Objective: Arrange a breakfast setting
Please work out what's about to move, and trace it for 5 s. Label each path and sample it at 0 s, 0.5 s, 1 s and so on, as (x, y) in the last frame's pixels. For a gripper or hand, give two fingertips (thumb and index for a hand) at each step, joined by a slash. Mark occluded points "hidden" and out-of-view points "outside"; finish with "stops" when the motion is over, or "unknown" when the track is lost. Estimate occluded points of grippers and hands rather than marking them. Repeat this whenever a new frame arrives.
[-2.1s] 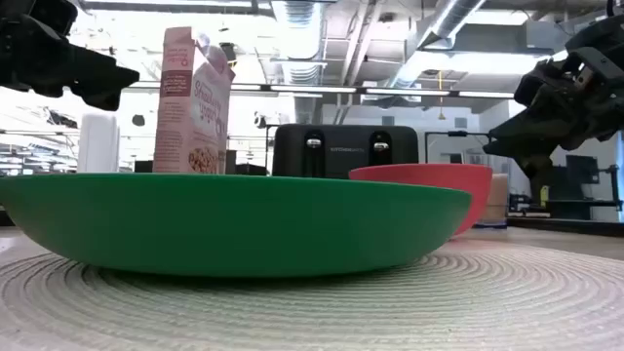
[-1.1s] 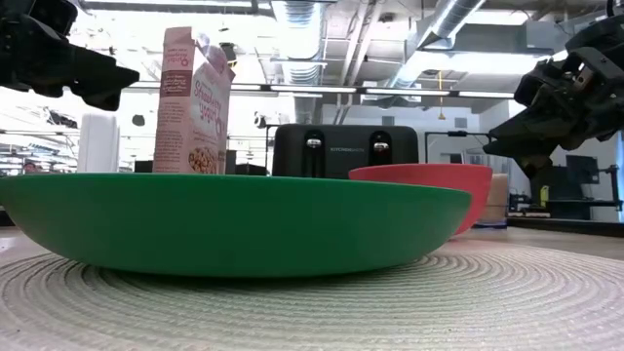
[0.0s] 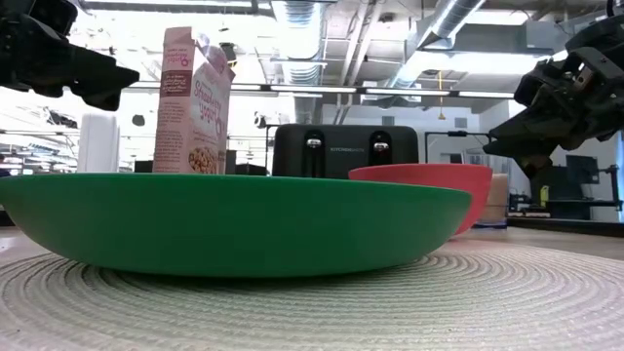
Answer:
robot's right gripper: (490, 138)/(485, 152) (490, 138)/(485, 152) (494, 125)/(487, 142) (519, 75)/(502, 96) (533, 7)/(510, 32) (533, 6)/(504, 37) outside/(506, 33) outside outside outside outside

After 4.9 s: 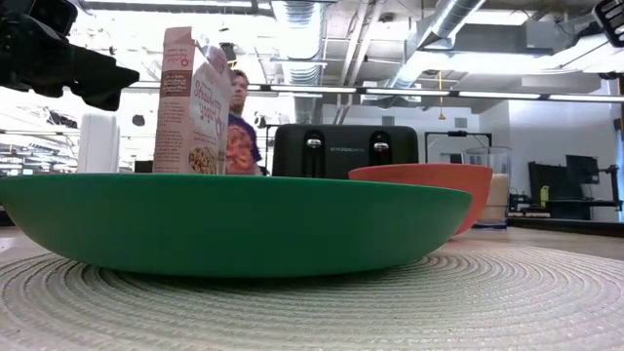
hand on the left: outside outside outside outside outside outside outside (468, 119)/(464, 115) (494, 63)/(502, 50) (503, 49)/(512, 35) (523, 47)/(531, 35)
hand on the right: outside outside (439, 149)/(443, 152) (510, 139)/(516, 137) (565, 120)/(572, 121) (594, 111)/(609, 109) (587, 124)/(607, 121) (584, 103)/(600, 97) (578, 74)/(591, 67) (560, 42)/(558, 32) (554, 46)/(546, 34)

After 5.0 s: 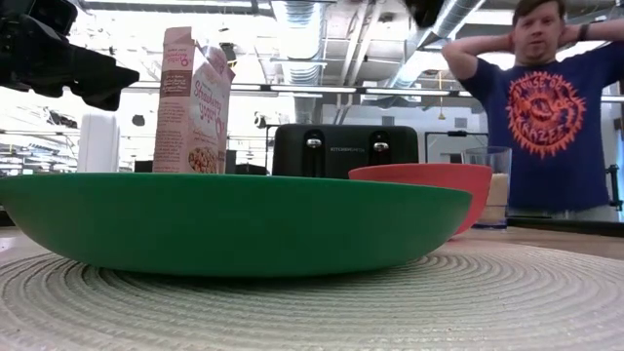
dark red sweet potato: hidden (322, 35) (330, 80) (355, 113) (380, 140) (380, 145) (374, 146) (359, 156) (347, 161) (308, 169) (319, 170)
hand on the left: (523, 47)/(531, 35) (569, 35)/(580, 24) outside outside outside outside outside outside outside outside outside
robot's right gripper: outside outside/(334, 67) (326, 49)/(347, 119) (348, 76)/(374, 147) (363, 99)/(393, 162) (362, 109)/(394, 169) (359, 112)/(393, 176) (343, 121)/(379, 195) (341, 110)/(381, 194) (338, 55)/(371, 151) outside/(371, 63)

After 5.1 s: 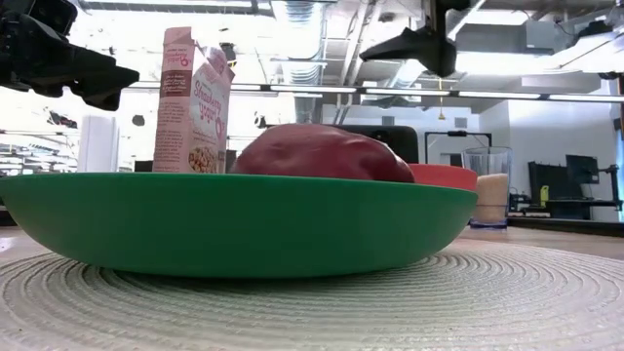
robot's right gripper: outside/(369, 53) (345, 33)/(367, 70) (359, 78)/(382, 97) (355, 100)/(382, 110) (358, 126)/(387, 130) (362, 142)/(388, 144) (365, 143)/(389, 145) (366, 143)/(387, 146) (370, 144)/(382, 145) (374, 144)/(382, 145) (374, 119)/(382, 120)

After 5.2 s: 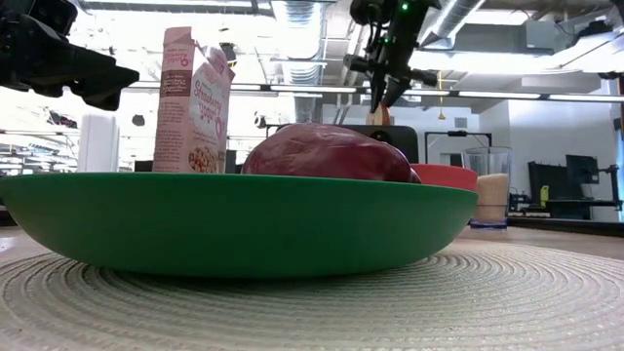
bagel half: (378, 125) (367, 95) (349, 57) (357, 0) hidden hidden (469, 9) (444, 30) (392, 54) (338, 68) (287, 78)
robot's right gripper: (373, 108)/(381, 109) (367, 75)/(373, 77) (354, 39)/(358, 44) outside outside outside outside (440, 5)/(437, 16) (390, 41)/(388, 53) (337, 38)/(336, 49) (298, 42)/(297, 54)

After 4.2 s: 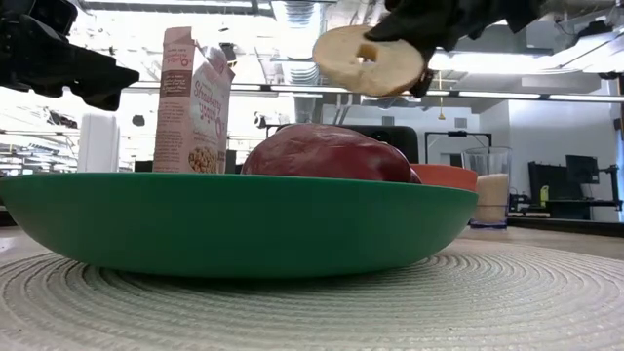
bagel half: (369, 61) (318, 72) (267, 82) (256, 135) (255, 136) (251, 129) hidden hidden hidden hidden hidden
robot's right gripper: (370, 40)/(368, 52) (318, 37)/(317, 49) (287, 55)/(286, 67) (277, 102)/(277, 113) (275, 100)/(275, 112) (271, 91)/(271, 105) (271, 89)/(271, 116) (282, 23)/(278, 54) outside/(342, 11) outside/(402, 13) outside/(445, 23)

